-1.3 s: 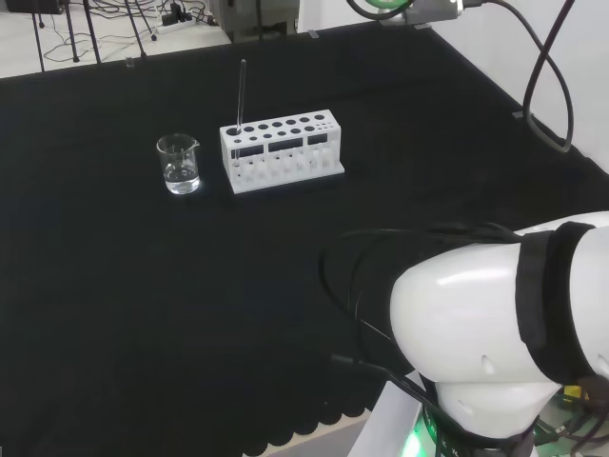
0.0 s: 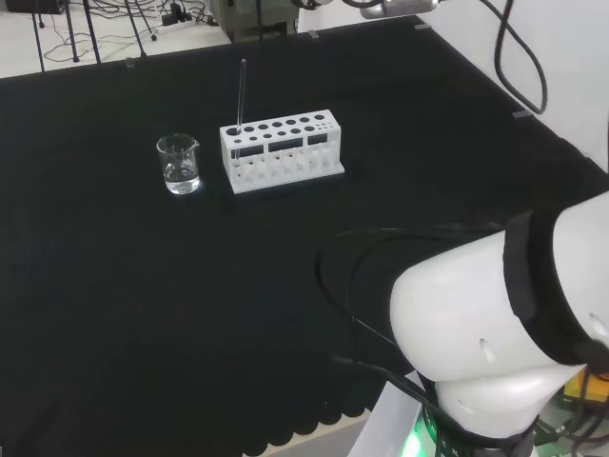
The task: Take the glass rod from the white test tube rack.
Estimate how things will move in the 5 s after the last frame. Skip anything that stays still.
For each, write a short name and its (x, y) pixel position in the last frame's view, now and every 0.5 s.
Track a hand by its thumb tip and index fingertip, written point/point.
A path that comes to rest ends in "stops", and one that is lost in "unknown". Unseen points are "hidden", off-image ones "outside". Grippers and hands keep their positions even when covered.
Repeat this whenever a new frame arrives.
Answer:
robot hand: outside outside (261, 11)/(250, 6) (248, 24)/(239, 18) (231, 43)/(224, 34) (234, 58)/(226, 33) (241, 68)/(235, 43) (246, 77)/(242, 51) (249, 81)/(243, 56) stops

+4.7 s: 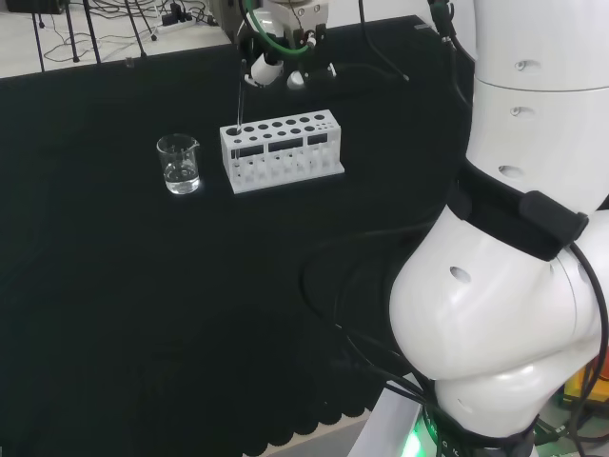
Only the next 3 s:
clear glass rod: (240, 116) (240, 116) (241, 116) (239, 115) (236, 98) (235, 79) (229, 69)
robot hand: (250, 82)/(244, 57) (244, 79)/(237, 58) (245, 75)/(238, 65) (242, 75)/(235, 63) (238, 58)/(229, 47) (238, 38)/(228, 30) (233, 25)/(223, 20)

